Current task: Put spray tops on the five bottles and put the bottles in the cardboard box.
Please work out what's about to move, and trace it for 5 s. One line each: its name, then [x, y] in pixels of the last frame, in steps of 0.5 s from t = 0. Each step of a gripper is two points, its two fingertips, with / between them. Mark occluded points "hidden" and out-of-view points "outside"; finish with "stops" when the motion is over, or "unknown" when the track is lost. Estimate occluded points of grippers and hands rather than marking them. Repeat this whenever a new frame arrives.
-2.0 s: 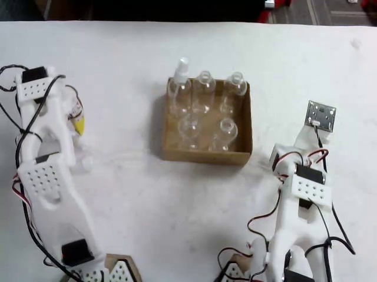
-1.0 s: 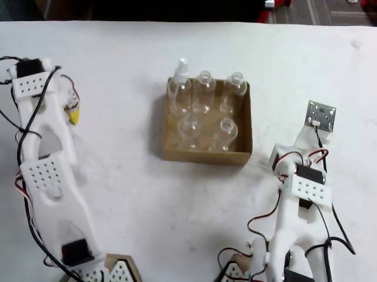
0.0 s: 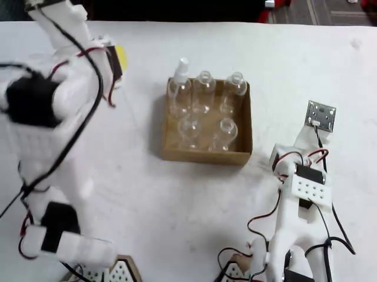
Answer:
white spray top: [106, 50] [109, 76] [122, 72] [143, 63] [187, 61] [182, 65] [179, 68] [180, 72] [180, 69] [184, 69] [180, 73]
left gripper: [106, 45]/[121, 45] [103, 68]/[122, 68] [112, 59]/[131, 60] [131, 44]/[151, 46] [183, 35]/[200, 43] [177, 45]/[193, 51] [172, 52]/[188, 56] [174, 56]/[189, 60] [174, 53]/[188, 57] [178, 54]/[193, 58] [174, 57]/[190, 62]

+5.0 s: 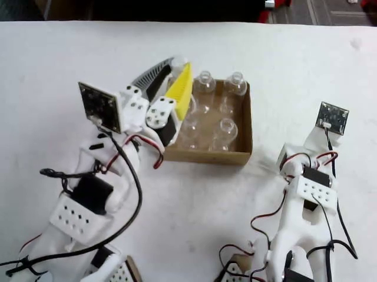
white spray top: [180, 73] [183, 85] [183, 99] [187, 102] [190, 105] [190, 108] [190, 113] [190, 118] stops
left gripper: [174, 57]/[190, 62] [177, 70]/[192, 75] [176, 86]/[192, 89] [182, 91]/[197, 94] [187, 95]/[201, 99] [186, 97]/[200, 102] [171, 94]/[196, 102] [146, 88]/[190, 99] [75, 117]/[112, 124] [53, 149]/[87, 155] [52, 162]/[91, 161]

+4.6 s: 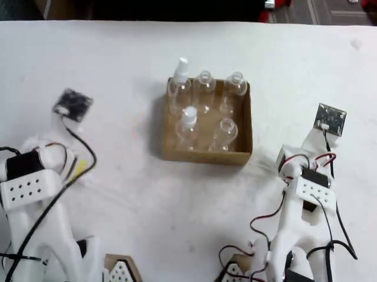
white spray top: [84, 180] [84, 180] [84, 180] [84, 180] [84, 180] [77, 180] [58, 158] [92, 111] [130, 62] [176, 25] [199, 37]
left gripper: [52, 156]/[86, 161] [52, 163]/[93, 161] [53, 175]/[99, 166] [56, 181]/[100, 168] [58, 183]/[100, 167] [72, 177]/[85, 171] [56, 155]/[68, 150] [89, 101]/[103, 98] [125, 45]/[142, 43] [173, 0]/[192, 0] [194, 19]/[216, 22]

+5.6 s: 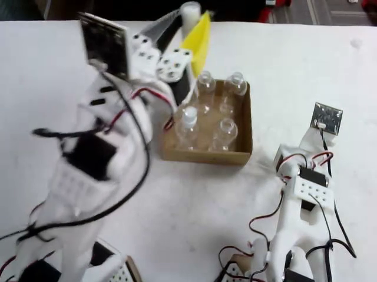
white spray top: [191, 29] [213, 29] [216, 26] [214, 27] [214, 41] [215, 50] [213, 61] [207, 74] stops
left gripper: [183, 8]/[209, 11] [210, 9]/[229, 15] [214, 7]/[231, 13] [212, 10]/[228, 16] [213, 24]/[228, 30] [214, 35]/[228, 40] [213, 44]/[230, 50] [210, 50]/[236, 59] [207, 32]/[235, 42] [184, 7]/[224, 18] [88, 75]/[131, 81]

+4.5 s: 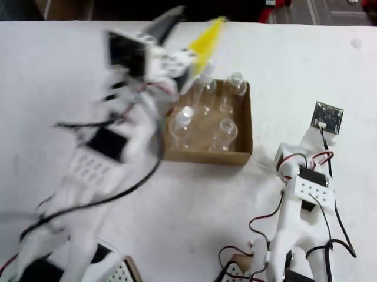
white spray top: hidden hidden hidden hidden hidden hidden hidden hidden [257, 42] [237, 19] [235, 29]
left gripper: [184, 7]/[224, 18] [88, 75]/[131, 81] [58, 109]/[100, 111] [68, 114]/[108, 116] [71, 115]/[111, 118] [71, 115]/[111, 118] [73, 115]/[113, 118] [78, 116]/[118, 118] [81, 117]/[120, 120] stops
right gripper: [287, 171]/[305, 176] [286, 172]/[307, 174] [283, 170]/[305, 165] [281, 168]/[303, 156] [284, 168]/[298, 159] [286, 159]/[296, 153] [278, 122]/[289, 117] [264, 69]/[279, 65] [248, 28]/[264, 26] [227, 6]/[243, 4] [227, 16]/[242, 14]

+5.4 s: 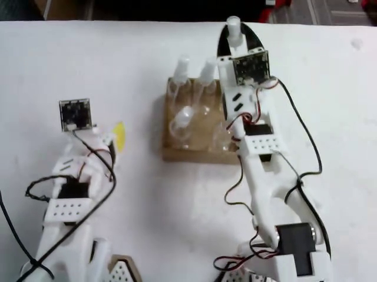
white spray top: [234, 36] [239, 52] [243, 66] [242, 72] [241, 78] [241, 82] stops
right gripper: [227, 24]/[242, 22] [233, 40]/[247, 40] [238, 52]/[252, 53] [238, 52]/[256, 52] [238, 52]/[260, 52] [251, 73]/[272, 75] [282, 126]/[296, 135] [307, 170]/[315, 186] [306, 181]/[314, 197] [304, 189]/[311, 206] [306, 192]/[310, 206]

